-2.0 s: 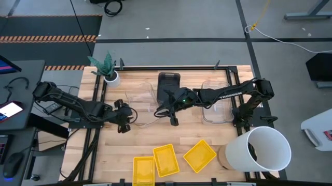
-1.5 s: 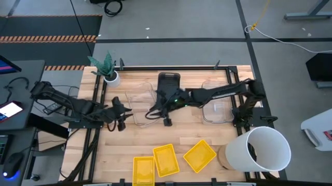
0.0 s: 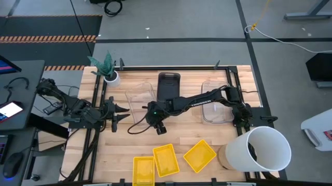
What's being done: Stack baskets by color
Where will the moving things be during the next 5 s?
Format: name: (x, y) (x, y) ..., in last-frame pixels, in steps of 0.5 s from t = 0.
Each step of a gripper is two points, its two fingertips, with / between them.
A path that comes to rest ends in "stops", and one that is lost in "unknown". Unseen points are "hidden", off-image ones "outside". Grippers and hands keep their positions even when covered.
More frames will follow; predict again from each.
clear plastic basket: (142, 103) (142, 103) (140, 98) (143, 85) (161, 79) (187, 85) (202, 89) (209, 91) (215, 93) (217, 95) (217, 97)
robot's left gripper: (130, 110)/(130, 114) (130, 111)/(130, 114) (127, 119)/(126, 123) (123, 131)/(121, 135) (127, 115)/(127, 120) (127, 107)/(128, 111) stops
robot's right gripper: (150, 127)/(148, 121) (151, 124)/(151, 122) (148, 120)/(148, 120) (145, 108)/(145, 108) (165, 99)/(165, 99) (190, 108)/(190, 108) (209, 115)/(209, 115) (223, 115)/(223, 115) (221, 113)/(221, 113) (217, 118)/(218, 117) (215, 121)/(216, 117)

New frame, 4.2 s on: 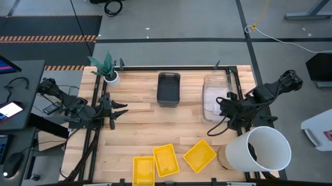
yellow basket: (144, 172) (144, 172) (144, 172) (144, 172) (144, 172) (144, 172) (144, 172) (144, 172) (143, 171) (146, 167) (156, 159)
robot's left gripper: (127, 106)/(128, 110) (127, 106)/(128, 110) (128, 106)/(128, 110) (134, 124)/(134, 128) (135, 137)/(135, 141) (134, 143)/(133, 150) (139, 150)/(139, 156) (143, 155)/(143, 161) (143, 155)/(143, 159) (139, 156)/(139, 157) (152, 145)/(152, 146)
robot's right gripper: (220, 115)/(220, 115) (216, 120)/(217, 118) (211, 118)/(212, 113) (186, 127)/(186, 122) (176, 136)/(176, 131) (172, 141)/(171, 136) (176, 138)/(175, 133) (178, 133)/(178, 128) (179, 134)/(178, 128) (180, 134)/(179, 129) (184, 129)/(183, 124)

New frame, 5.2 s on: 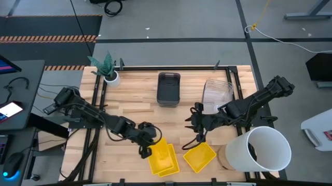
yellow basket: (160, 156) (161, 158) (163, 160) (162, 159) (161, 157) (159, 152) (155, 135) stops
yellow basket: (166, 160) (165, 160) (164, 161) (162, 159) (161, 157) (159, 152) (155, 136) stops
yellow basket: (200, 156) (200, 156) (200, 156) (200, 156) (200, 156) (200, 156) (200, 156) (200, 156) (200, 156) (200, 156) (194, 148)
robot's left gripper: (155, 144)/(155, 144) (159, 148)/(159, 148) (157, 147)/(158, 148) (158, 143)/(158, 149) (159, 142)/(159, 148) (159, 136)/(159, 142) (155, 120)/(155, 125) (154, 122)/(153, 127) (147, 121)/(147, 127) (146, 126)/(146, 133) (145, 127)/(145, 134)
robot's right gripper: (185, 127)/(185, 122) (185, 127)/(185, 121) (185, 127)/(185, 122) (185, 132)/(184, 126) (185, 136)/(184, 130) (185, 136)/(184, 131) (184, 139)/(183, 134) (187, 149)/(186, 144) (192, 154)/(189, 150) (192, 152)/(190, 148) (183, 139)/(182, 134)

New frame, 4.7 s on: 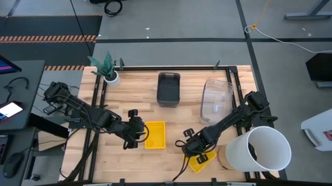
yellow basket: (200, 156) (191, 142) (182, 129) (180, 131) (178, 134) (175, 136) (171, 138) stops
robot's left gripper: (145, 127)/(145, 133) (146, 127)/(146, 134) (150, 130)/(150, 137) (147, 133)/(147, 140) (147, 133)/(147, 139) (148, 134)/(148, 140) (151, 140)/(151, 146) (160, 148)/(160, 154) (170, 147)/(170, 153) stops
robot's right gripper: (192, 152)/(190, 147) (179, 129)/(179, 125) (181, 119)/(181, 115) (192, 128)/(191, 124) (192, 121)/(192, 117) (189, 137)/(188, 133) (188, 139)/(187, 135) (189, 124)/(189, 120) (190, 112)/(191, 107) (192, 108)/(193, 103) (192, 109)/(193, 104)

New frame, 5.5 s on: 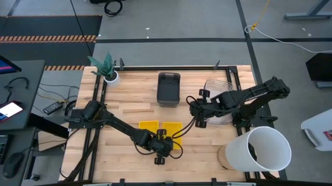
yellow basket: (172, 136) (163, 133) (155, 131) (148, 128) (147, 131) stops
robot's left gripper: (168, 149)/(168, 150) (163, 145)/(163, 145) (151, 143)/(151, 143) (146, 141)/(146, 141) (145, 144)/(145, 144) (146, 146)/(146, 146) (146, 145)/(146, 146) (146, 143)/(146, 147) (143, 136)/(144, 142) (144, 139)/(144, 143) (142, 135)/(142, 139)
robot's right gripper: (192, 111)/(193, 106) (192, 113)/(193, 108) (192, 116)/(192, 111) (192, 115)/(192, 110) (192, 115)/(192, 110) (191, 115)/(192, 111) (191, 115)/(192, 111) (191, 115)/(192, 111) (192, 117)/(192, 112) (197, 116)/(197, 111) (204, 111)/(204, 106)

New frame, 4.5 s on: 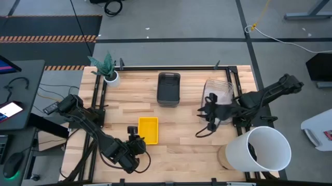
robot's left gripper: (144, 139)/(144, 143) (142, 135)/(142, 139) (143, 124)/(144, 129) (138, 116)/(138, 120) (136, 109)/(136, 114) (134, 103)/(134, 107) (128, 103)/(129, 104) (129, 109)/(129, 109) stops
robot's right gripper: (197, 116)/(197, 111) (204, 111)/(204, 106) (210, 101)/(210, 97) (211, 98)/(211, 95) (214, 95)/(215, 92) (215, 92)/(216, 89) (215, 92)/(215, 89) (211, 94)/(211, 92) (209, 96)/(209, 95) stops

